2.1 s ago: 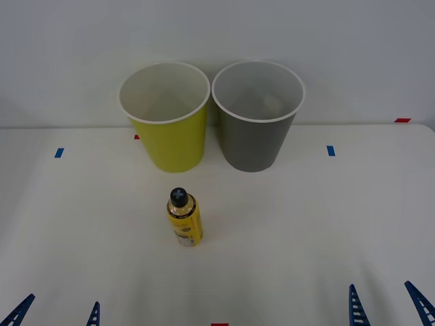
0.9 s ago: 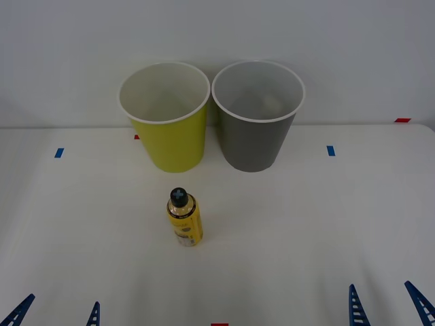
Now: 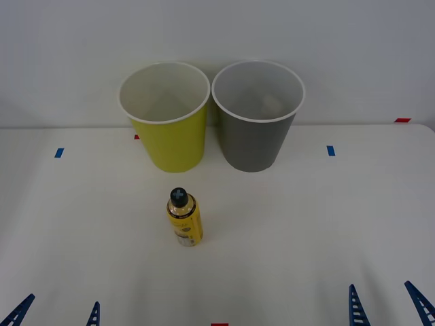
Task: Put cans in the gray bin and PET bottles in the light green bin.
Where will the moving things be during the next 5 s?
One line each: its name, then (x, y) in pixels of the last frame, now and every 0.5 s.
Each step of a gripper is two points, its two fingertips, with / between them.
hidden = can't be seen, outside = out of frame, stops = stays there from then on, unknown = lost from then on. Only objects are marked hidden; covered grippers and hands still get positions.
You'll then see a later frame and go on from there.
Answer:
robot's left gripper: (94, 305)/(34, 298) (96, 315)/(38, 305) (109, 300)/(57, 278) (133, 287)/(89, 257) (157, 271)/(120, 239) (179, 253)/(144, 220) (190, 237)/(155, 207) (202, 227)/(168, 197) (215, 223)/(180, 193) (213, 215)/(188, 193) (202, 213)/(195, 206)

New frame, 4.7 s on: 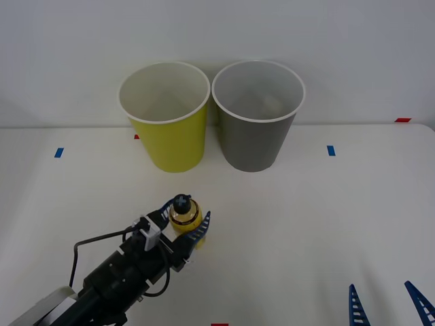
yellow PET bottle with black cap: (187, 223) (181, 220) (157, 193) (123, 158) (90, 123) (91, 90) (117, 59) (142, 29) (161, 29) (160, 29) (150, 27)
robot's left gripper: (207, 212)/(194, 201) (197, 208)/(190, 202) (174, 178)/(165, 172) (137, 144)/(126, 140) (104, 107)/(91, 102) (89, 61)/(76, 55) (108, 14)/(96, 9) outside (176, 1)/outside (173, 0)/outside outside

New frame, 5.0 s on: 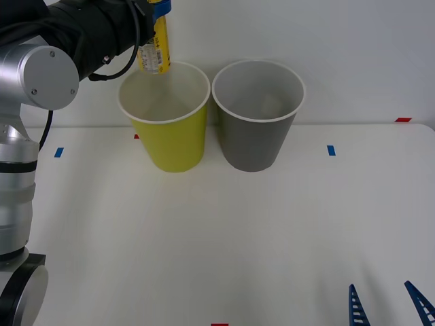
yellow PET bottle with black cap: (150, 27) (155, 65) (161, 104) (165, 131) (168, 134) (168, 131) stops
robot's left gripper: outside outside (151, 53)/(101, 38) (143, 118)/(96, 103) (129, 141)/(82, 129) (129, 159)/(78, 148) (130, 214)/(79, 205) (119, 248)/(66, 239) (114, 275)/(59, 265) (111, 280)/(55, 270) (111, 280)/(55, 270)

